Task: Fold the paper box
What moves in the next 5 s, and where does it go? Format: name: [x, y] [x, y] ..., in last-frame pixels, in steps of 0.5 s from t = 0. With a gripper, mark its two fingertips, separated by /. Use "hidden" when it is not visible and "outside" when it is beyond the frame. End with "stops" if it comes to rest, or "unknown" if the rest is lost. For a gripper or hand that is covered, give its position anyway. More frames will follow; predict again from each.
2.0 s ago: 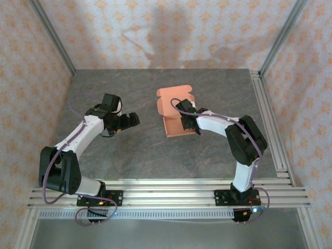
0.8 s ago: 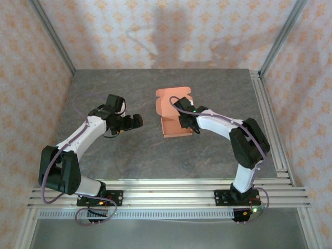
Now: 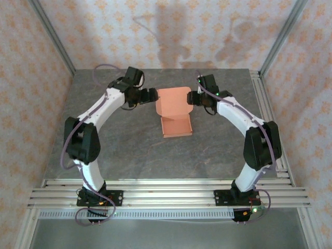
robot's left gripper: [139, 102]/[154, 98] [150, 94]/[159, 94] [156, 101]/[161, 101] [156, 101]/[160, 102] [158, 101]/[158, 101] [158, 101]/[158, 101] stops
robot's right gripper: [190, 98]/[200, 99] [191, 97]/[201, 95] [192, 101]/[202, 99] [192, 102]/[202, 101] [193, 100]/[203, 98] [195, 98]/[205, 97] [194, 99]/[205, 96] [193, 98]/[204, 94] [192, 103]/[198, 100] [193, 107]/[195, 106] [194, 107]/[195, 107]

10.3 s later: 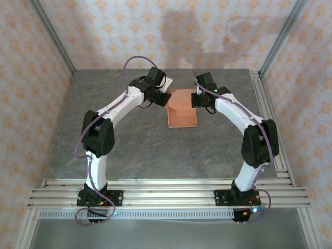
salmon-pink paper box: [182, 108] [183, 107] [183, 107] [183, 108] [184, 111] [182, 112] [178, 114] [178, 114] [184, 115] [186, 118] [187, 120]
robot's left gripper: [166, 100]/[166, 100] [169, 99]/[169, 99] [172, 98]/[172, 98] [172, 102]/[172, 102] [172, 103]/[172, 103] [170, 105]/[170, 105] [167, 110]/[168, 110] [170, 111]/[170, 111] [171, 113]/[171, 113] [173, 111]/[173, 111] [174, 112]/[174, 112]
robot's right gripper: [197, 101]/[197, 101] [198, 101]/[198, 101] [198, 104]/[199, 104] [198, 107]/[198, 107] [198, 108]/[198, 108] [196, 110]/[196, 110] [193, 112]/[193, 112] [188, 114]/[195, 112] [186, 110]/[202, 107] [197, 110]/[213, 109] [205, 104]/[220, 107]

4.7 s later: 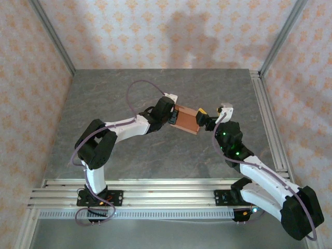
salmon-pink paper box: [186, 119] [188, 120] [189, 119] [190, 118] [186, 118] [180, 119] [179, 119] [178, 118] [178, 117] [177, 116] [176, 115]
robot's left gripper: [174, 111]/[174, 111] [174, 114]/[174, 114] [172, 117]/[178, 119] [164, 123]/[179, 130] [155, 115]/[171, 117] [157, 112]/[168, 110] [162, 119]/[166, 118] [164, 118]/[164, 118] [163, 118]/[163, 118] stops
robot's right gripper: [201, 109]/[217, 109] [203, 103]/[217, 108] [197, 114]/[210, 120] [198, 117]/[211, 123] [197, 119]/[206, 121] [188, 120]/[195, 120] [185, 118]/[196, 117] [193, 114]/[203, 117] [190, 111]/[199, 115] [186, 112]/[192, 117] [186, 110]/[192, 115]

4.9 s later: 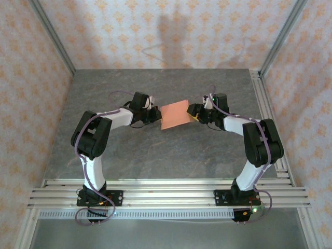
salmon-pink paper box: [176, 115] [176, 115] [176, 114] [177, 113] [180, 109] [187, 101] [186, 100] [185, 105] [184, 108] [184, 111] [184, 113]
robot's left gripper: [162, 117]/[162, 117] [162, 117]/[162, 117] [162, 117]/[162, 117] [159, 119]/[163, 117] [149, 112]/[164, 112] [149, 106]/[164, 118] [155, 101]/[166, 119] [162, 101]/[169, 119] [168, 107]/[171, 122] [170, 111]/[171, 122] [170, 113]/[171, 122]
robot's right gripper: [186, 111]/[191, 115] [188, 111]/[195, 117] [186, 110]/[190, 115] [187, 110]/[189, 113] [189, 106]/[192, 110] [201, 97]/[203, 101] [201, 98]/[201, 103] [201, 104]/[201, 110] [200, 109]/[200, 116] stops

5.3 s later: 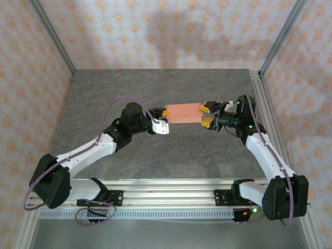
salmon-pink paper box: [184, 113] [184, 116] [180, 125] [176, 131] stops
robot's left gripper: [170, 113]/[171, 121] [170, 116]/[171, 124] [165, 126]/[168, 133] [163, 134]/[166, 140] [165, 133]/[167, 139] stops
robot's right gripper: [200, 108]/[200, 118] [210, 104]/[210, 119] [214, 106]/[223, 115] [204, 122]/[215, 119] [196, 120]/[201, 116] [194, 123]/[196, 121] [194, 122]/[197, 120] [193, 120]/[198, 115] [194, 120]/[194, 120] stops

